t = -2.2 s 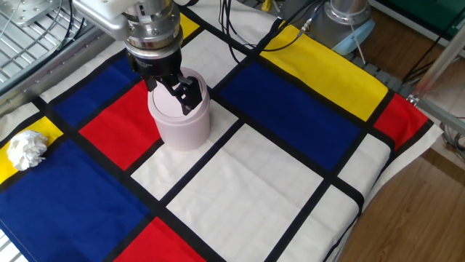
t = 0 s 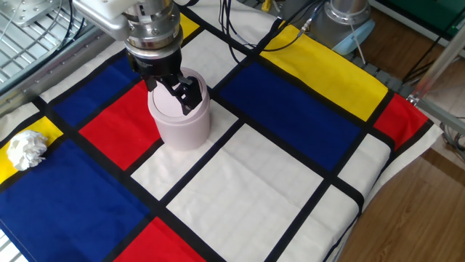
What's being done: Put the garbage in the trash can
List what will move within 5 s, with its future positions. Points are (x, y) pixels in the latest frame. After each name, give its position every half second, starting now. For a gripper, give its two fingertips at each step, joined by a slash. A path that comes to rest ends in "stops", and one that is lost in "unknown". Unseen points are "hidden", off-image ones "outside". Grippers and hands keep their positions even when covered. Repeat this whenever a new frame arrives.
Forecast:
gripper: (187, 108)/(155, 87) (187, 108)/(155, 87) (187, 108)/(155, 87) (176, 99)/(175, 98) (179, 96)/(179, 95) (180, 96)/(179, 95) (175, 103)/(174, 103) (172, 115)/(172, 115) (173, 118)/(173, 118) (175, 121)/(174, 120) (174, 124)/(173, 124)

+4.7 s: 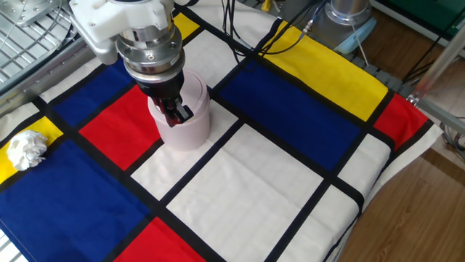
gripper: (174, 121)/(174, 121) (174, 125)/(174, 125) (177, 124)/(177, 124) (175, 125)/(175, 125) (164, 128)/(164, 128) (162, 132)/(162, 132) (152, 157)/(151, 156) (144, 178)/(144, 177) (147, 182)/(146, 181) (147, 184)/(146, 183) (146, 189)/(145, 189)

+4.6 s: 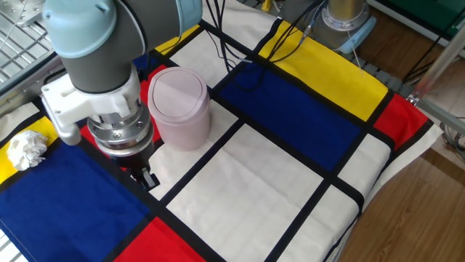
gripper: (146, 184)/(146, 184) (145, 190)/(145, 190) (142, 192)/(141, 192) (129, 211)/(129, 211) (127, 215)/(127, 215) (127, 217)/(127, 217) (122, 213)/(122, 213) (112, 215)/(112, 214) (112, 215)/(112, 214) (102, 200)/(101, 200) (83, 177)/(82, 177)

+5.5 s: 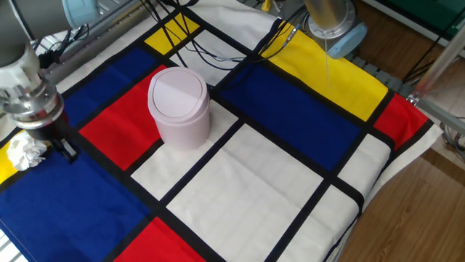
gripper: (74, 161)/(74, 161) (74, 159)/(74, 159) (66, 160)/(66, 160) (63, 161)/(63, 161) (55, 154)/(55, 154) (39, 145)/(37, 142) (37, 139)/(29, 132) (40, 134)/(24, 124) (43, 130)/(21, 119) (42, 129)/(20, 119) (37, 138)/(14, 128)

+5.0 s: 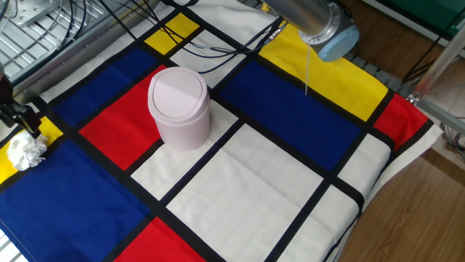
crumpled white paper ball: (27, 150) (27, 150) (27, 150) (27, 150) (27, 150) (27, 152) (27, 154) (23, 154) (14, 148) (13, 130) (27, 115)
gripper: (38, 137)/(15, 128) (32, 147)/(9, 138) (32, 153)/(9, 146) (33, 154)/(9, 148) (35, 155)/(11, 150) (36, 159)/(14, 154) (32, 162)/(18, 159) (17, 160)/(16, 160) (7, 156)/(7, 156) (4, 140)/(4, 140) (16, 121)/(16, 121)

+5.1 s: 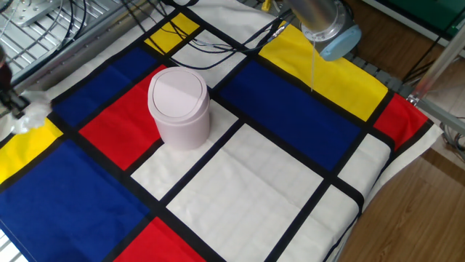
crumpled white paper ball: (30, 112) (53, 97) (73, 92) (82, 92) (85, 94) (94, 93) (113, 88) (137, 85) (148, 86) (159, 89) (162, 91)
gripper: (21, 116)/(21, 116) (41, 101)/(41, 100) (63, 95)/(63, 94) (73, 94)/(73, 93) (75, 98)/(75, 97) (81, 98)/(80, 98) (101, 91)/(100, 91) (125, 86)/(125, 86) (138, 84)/(138, 84) (150, 88)/(149, 88) (153, 90)/(152, 90)

